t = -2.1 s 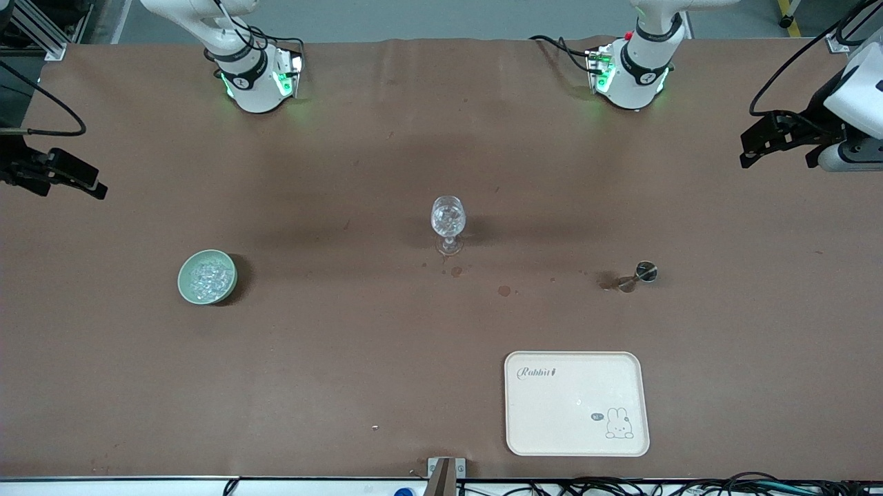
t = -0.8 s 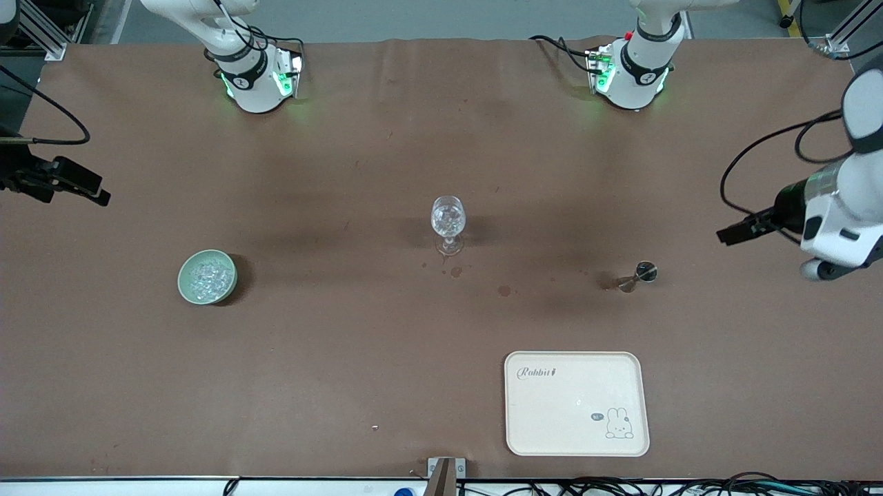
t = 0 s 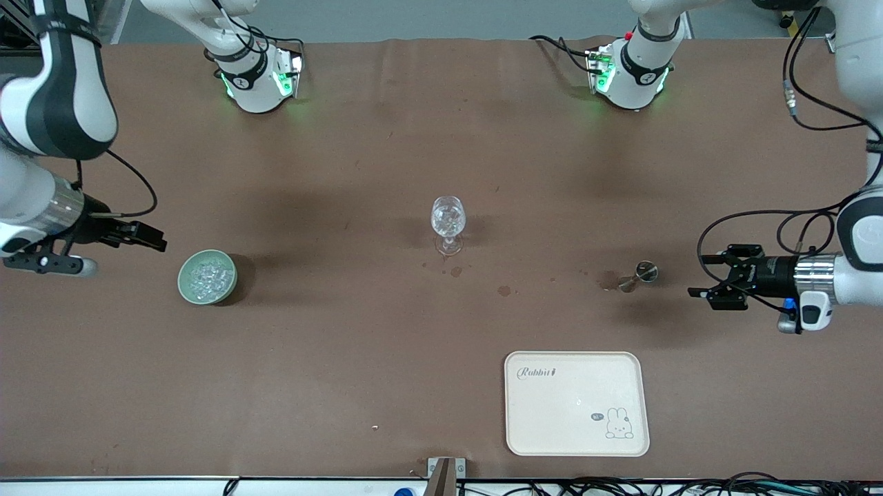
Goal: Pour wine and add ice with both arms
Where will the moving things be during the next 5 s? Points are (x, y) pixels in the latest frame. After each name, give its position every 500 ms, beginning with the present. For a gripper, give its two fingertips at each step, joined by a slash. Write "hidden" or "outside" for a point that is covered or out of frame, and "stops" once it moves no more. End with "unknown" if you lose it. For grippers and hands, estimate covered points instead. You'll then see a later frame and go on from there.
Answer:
small metal jigger: (640, 276) (640, 276) (640, 276) (640, 276) (640, 276) (640, 276) (639, 274) (622, 265) (597, 254) (573, 244) (541, 231)
robot's left gripper: (689, 292)/(701, 261) (664, 301)/(668, 270) (645, 296)/(646, 267) (638, 291)/(639, 266) (634, 289)/(635, 267) (631, 286)/(632, 269) (630, 281)/(631, 273) (623, 283)/(624, 275) (604, 275)/(605, 267) (569, 254)/(572, 246) (535, 240)/(539, 232)
robot's right gripper: (120, 243)/(162, 247) (146, 256)/(184, 261) (169, 261)/(204, 265) (182, 271)/(214, 275) (190, 271)/(214, 274) (197, 271)/(213, 273) (201, 271)/(211, 272) (179, 269)/(190, 270) (139, 249)/(151, 250) (95, 230)/(110, 232) (80, 212)/(96, 213)

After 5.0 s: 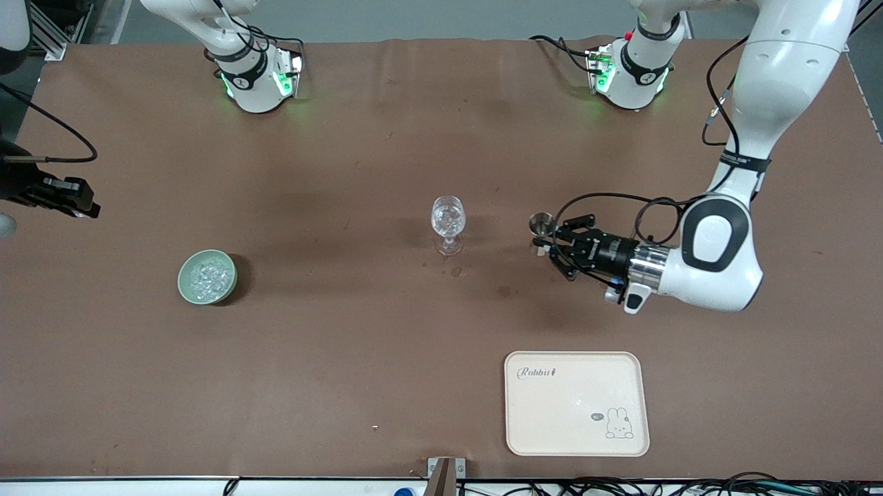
small metal jigger: (539, 230) (502, 219) (489, 202) (481, 202) (472, 202) (466, 203) (462, 204) stops
robot's left gripper: (534, 240)/(537, 231) (497, 230)/(501, 222) (494, 216)/(497, 207) (483, 214)/(487, 206) (481, 215)/(483, 207) stops

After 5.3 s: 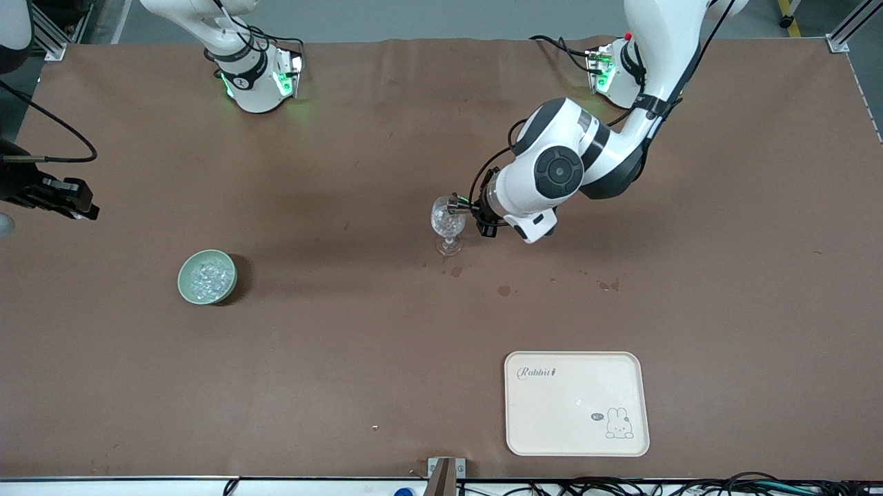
small metal jigger: (457, 207) (481, 230) (506, 254) (531, 278) (569, 320) (607, 362) (622, 379) (624, 382) stops
robot's left gripper: (476, 213)/(477, 205) (468, 213)/(470, 204) (496, 235)/(497, 225) (534, 287)/(535, 277) (589, 345)/(587, 335) (608, 379)/(604, 370) (622, 394)/(618, 385) (619, 396)/(615, 387) (624, 402)/(615, 385) (648, 403)/(632, 373) (644, 396)/(630, 367)
robot's right gripper: (79, 213)/(95, 214) (79, 213)/(95, 214) (86, 210)/(102, 211) (183, 206)/(199, 206) (319, 209)/(334, 208) (411, 204)/(424, 204) (438, 197)/(450, 197) (444, 206)/(457, 206) (446, 208)/(459, 208) (424, 211)/(465, 211) (306, 226)/(355, 232)

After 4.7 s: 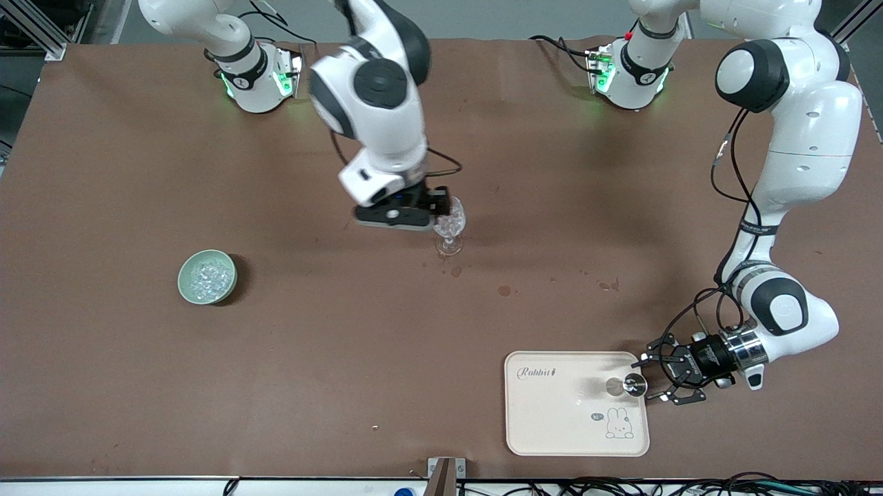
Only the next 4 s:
robot's left gripper: (648, 399)/(634, 369) (641, 391)/(629, 361) (659, 377)/(654, 347) (704, 357)/(708, 318) (725, 303)/(756, 278) (730, 244)/(782, 232) (722, 182)/(778, 173) (716, 168)/(773, 162) (705, 165)/(764, 163)
robot's right gripper: (390, 215)/(434, 219) (224, 228)/(273, 234) (130, 211)/(176, 220) (88, 197)/(137, 203) (43, 182)/(97, 186) (18, 171)/(77, 173) stops

